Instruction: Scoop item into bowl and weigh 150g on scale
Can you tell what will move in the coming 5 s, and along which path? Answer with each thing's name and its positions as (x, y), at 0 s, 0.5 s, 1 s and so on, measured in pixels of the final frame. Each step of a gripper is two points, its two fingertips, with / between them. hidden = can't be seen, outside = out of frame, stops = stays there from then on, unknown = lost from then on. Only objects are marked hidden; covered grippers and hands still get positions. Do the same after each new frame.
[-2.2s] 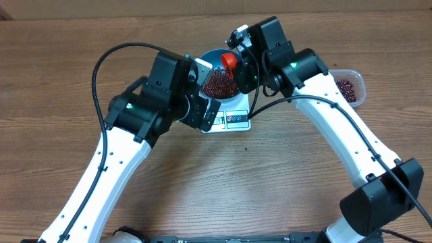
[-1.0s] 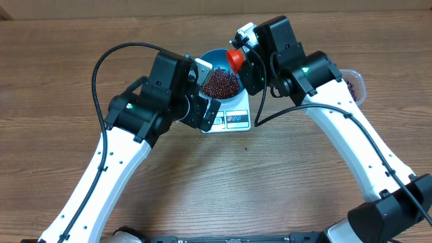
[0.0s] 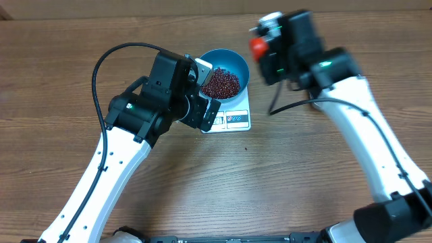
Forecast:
red scoop with blue handle end: (262, 51) (301, 73) (340, 95) (335, 97) (333, 96) (336, 92) (335, 92) (340, 92) (346, 90) (331, 80) (289, 66)
robot's right gripper: (273, 59)/(273, 59) (343, 76)/(343, 76) (338, 90)/(338, 90) (330, 95)/(330, 95) (329, 95)/(329, 95) (337, 93)/(337, 93) (335, 95)/(335, 95) (349, 95)/(349, 95) (361, 97)/(361, 97) (354, 86)/(354, 86) (303, 67)/(303, 67)

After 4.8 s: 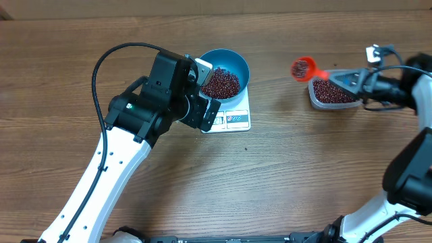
red scoop with blue handle end: (312, 71) (254, 59) (238, 66) (237, 64) (237, 67) (237, 69) (237, 70) (237, 70) (237, 68) (236, 69) (234, 72)
robot's right gripper: (326, 77)/(326, 77) (270, 63)/(270, 63) (246, 66)/(246, 66) (241, 68)/(241, 68) (243, 68)/(243, 68) (244, 74)/(244, 74) (243, 73)/(243, 73) (243, 72)/(243, 72) (242, 71)/(242, 71) (241, 73)/(241, 73) (240, 76)/(240, 76)

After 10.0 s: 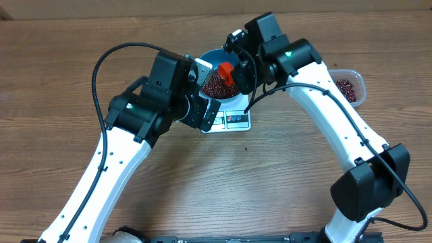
red scoop with blue handle end: (231, 75) (229, 73) (230, 67) (230, 64) (248, 61) (306, 70) (327, 78) (323, 85) (323, 88) (329, 88) (318, 82)
robot's right gripper: (237, 77)/(237, 77) (235, 77)/(235, 77) (237, 74)/(237, 74) (238, 74)/(238, 73) (258, 62)/(258, 62) (331, 66)/(331, 65) (332, 89)/(332, 89) (326, 92)/(326, 92) (322, 92)/(322, 92) (334, 90)/(334, 90) (345, 92)/(345, 92)

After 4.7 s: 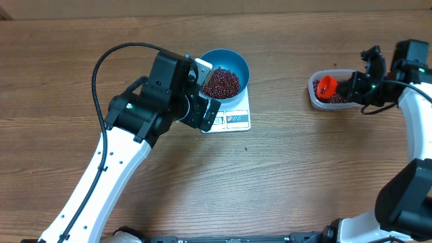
red scoop with blue handle end: (333, 88) (309, 78) (284, 68) (261, 65) (237, 68) (227, 63) (226, 59) (251, 55) (318, 65) (337, 77) (345, 73)
robot's right gripper: (339, 90)/(339, 90) (343, 91)/(343, 91) (305, 73)/(305, 73) (260, 71)/(260, 71) (243, 73)/(243, 73) (238, 74)/(238, 74) (235, 71)/(235, 71) (254, 65)/(254, 64) (338, 76)/(338, 76) (338, 87)/(338, 87) (353, 73)/(353, 73)

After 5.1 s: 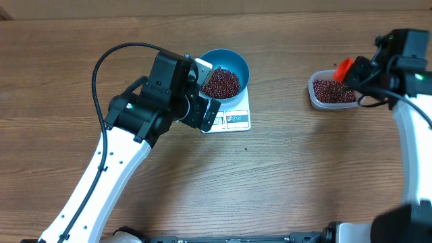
red scoop with blue handle end: (348, 72) (343, 87) (338, 99) stops
robot's right gripper: (347, 79)/(348, 79) (344, 96)/(344, 97) (334, 92)/(356, 119) (341, 106)/(367, 131) (325, 89)/(362, 103) (292, 126)/(330, 126) (294, 130)/(333, 130) (297, 143)/(333, 139) (290, 144)/(322, 136) (294, 142)/(327, 135) (295, 142)/(327, 135)

